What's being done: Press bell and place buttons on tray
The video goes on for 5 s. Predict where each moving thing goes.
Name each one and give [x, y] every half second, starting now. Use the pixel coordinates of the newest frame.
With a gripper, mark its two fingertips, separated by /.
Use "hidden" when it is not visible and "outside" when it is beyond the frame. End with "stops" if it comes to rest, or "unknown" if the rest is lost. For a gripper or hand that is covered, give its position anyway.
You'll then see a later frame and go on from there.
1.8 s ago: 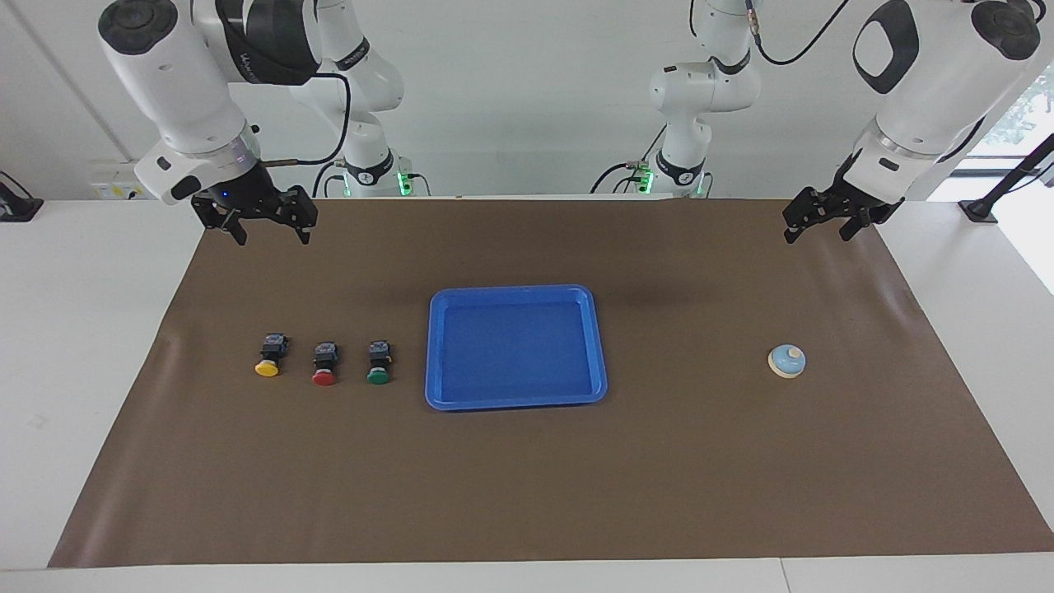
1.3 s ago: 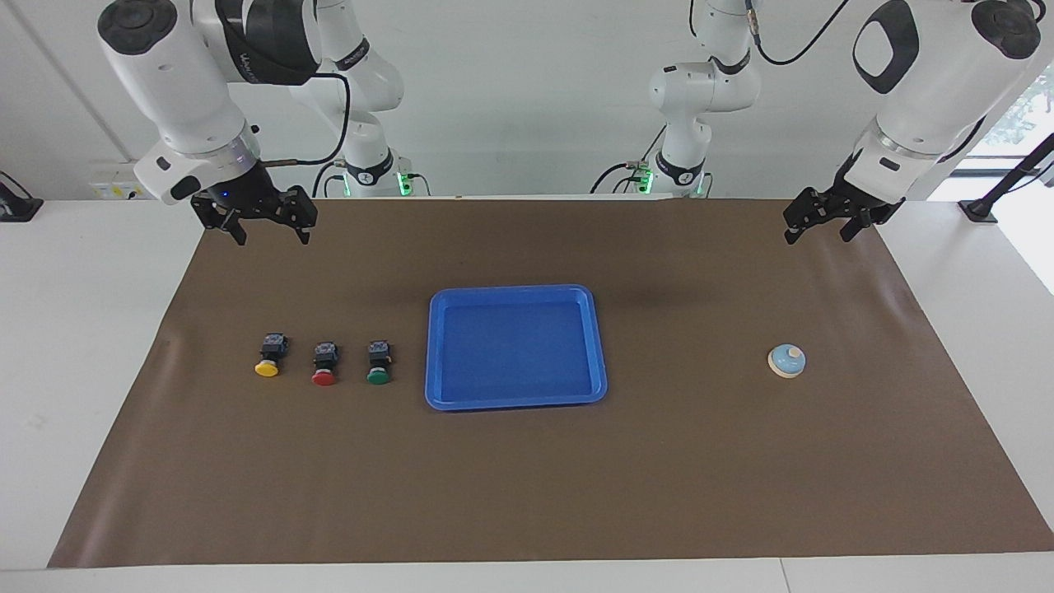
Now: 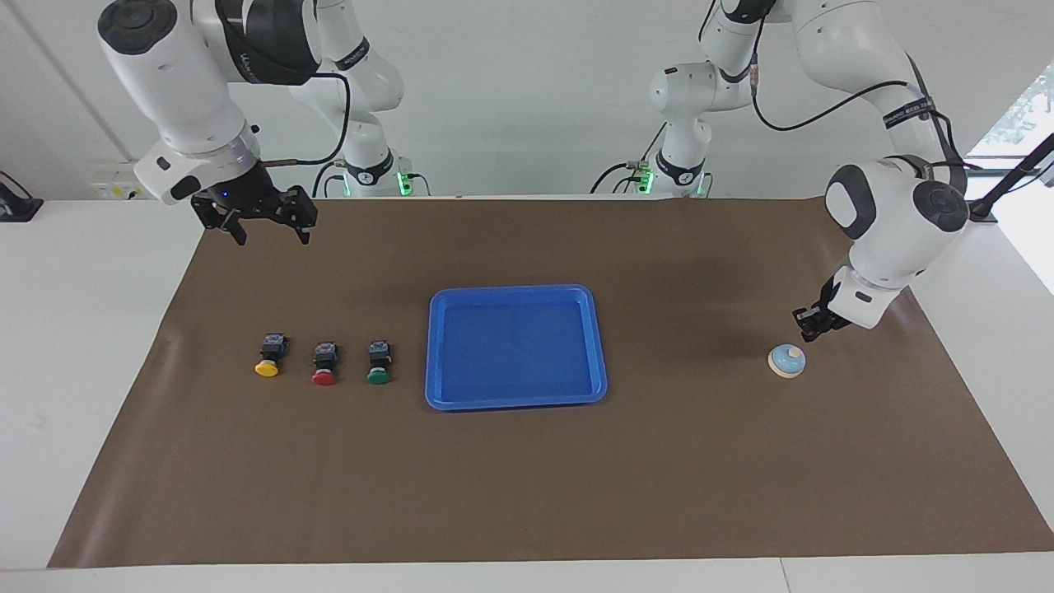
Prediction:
yellow push button: [270, 354] [270, 354] [270, 354] [270, 354] [270, 354] [270, 354] [270, 354] [270, 354] [270, 354] [268, 355] [301, 352]
robot's left gripper: [809, 340]/[809, 340] [797, 347]/[798, 347] [795, 348]/[796, 348] [812, 310]/[838, 307] [817, 252]/[865, 247] [813, 232]/[863, 228] stops
robot's right gripper: [245, 240]/[304, 239] [245, 240]/[304, 239] [243, 236]/[303, 236] [242, 234]/[301, 233] [224, 241]/[282, 241] [211, 278]/[266, 277] [227, 322]/[276, 321] [242, 327]/[289, 326] [248, 347]/[292, 346] [262, 351]/[281, 350] [274, 344]/[296, 342]

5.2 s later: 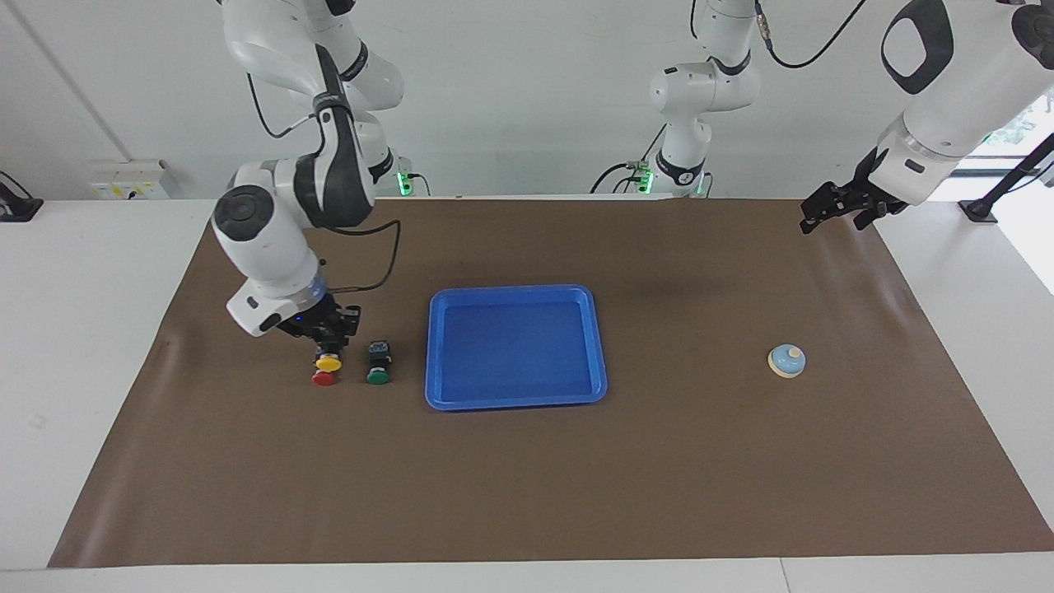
yellow push button: [329, 349] [436, 329] [449, 336] [460, 341] stops
red push button: [324, 364] [324, 364] [324, 364] [324, 364] [324, 364] [324, 364] [324, 364] [328, 362] [345, 355] [427, 338] [507, 330]
robot's right gripper: [322, 342]/[343, 341] [438, 320]/[458, 322] [450, 334]/[469, 336] [443, 332]/[477, 335] [360, 333]/[408, 334] [305, 349]/[353, 345] [300, 354]/[346, 350] [316, 355]/[335, 353] [354, 336]/[375, 334] [465, 315]/[485, 316] [502, 324]/[521, 326]

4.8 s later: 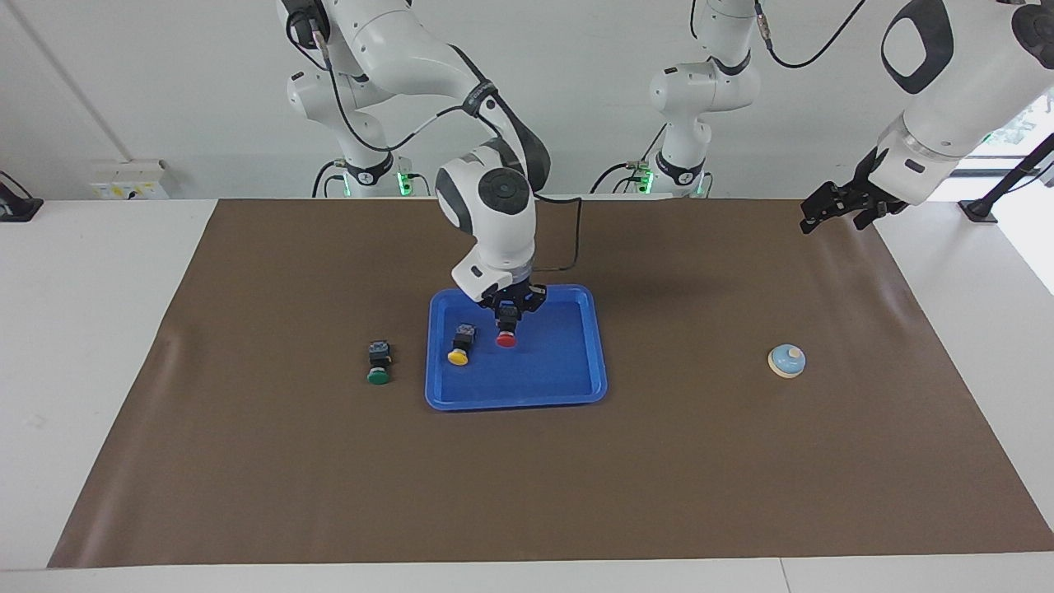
green push button: [379, 362] [379, 362] [379, 362] [379, 362] [379, 362] [381, 362] [385, 357] [436, 338] [504, 327] [538, 326] [540, 334]
robot's right gripper: [502, 319]/[521, 321] [486, 320]/[525, 325] [373, 328]/[422, 330] [339, 353]/[385, 351] [346, 354]/[392, 352] [363, 358]/[403, 355] [375, 358]/[395, 357] [421, 332]/[443, 332] [513, 315]/[533, 317] [529, 322]/[549, 323] [527, 324]/[557, 326]

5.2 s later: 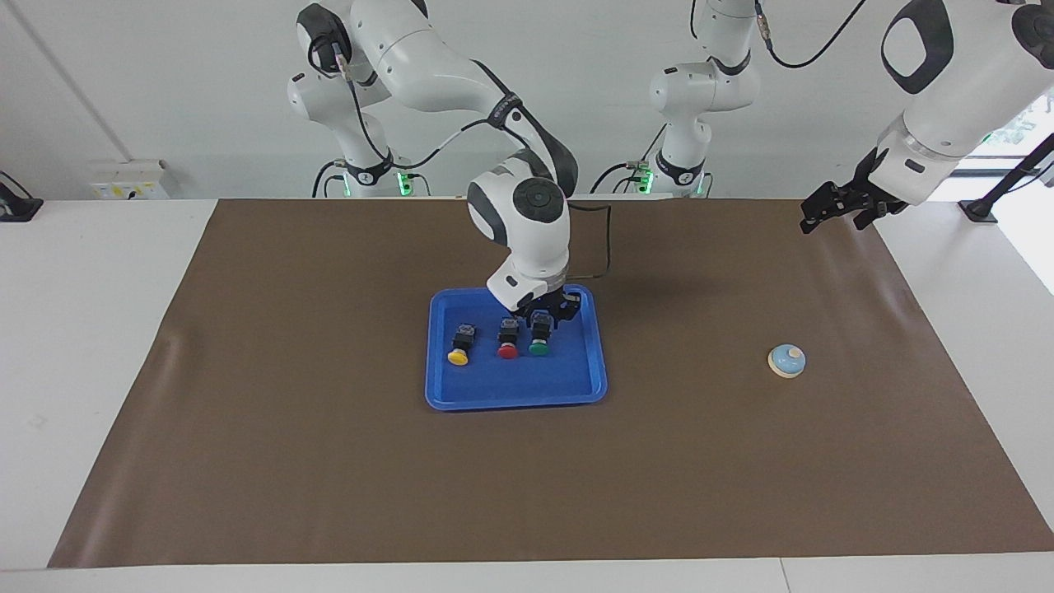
robot's right gripper: [516, 319]/[557, 322] [405, 286]/[459, 288] [280, 224]/[340, 224] [247, 221]/[306, 219] [243, 226]/[302, 224] [239, 231]/[298, 229] [237, 231]/[296, 229] [232, 231]/[291, 229] [229, 230]/[288, 230] stops

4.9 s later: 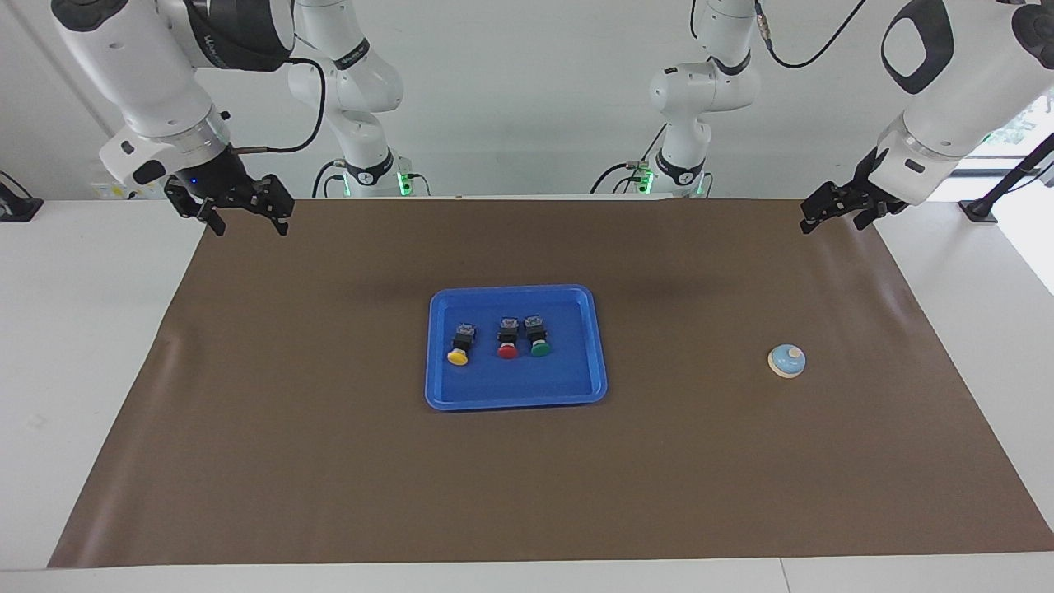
robot's left gripper: [810, 226]/[859, 222] [803, 215]/[852, 211] [808, 216]/[849, 206] [808, 266]/[811, 266] [803, 324]/[803, 324] [796, 348]/[796, 347] [801, 344]/[802, 344] [814, 274]/[844, 271] [810, 240]/[858, 236] [806, 229]/[855, 226] [803, 230]/[853, 227]

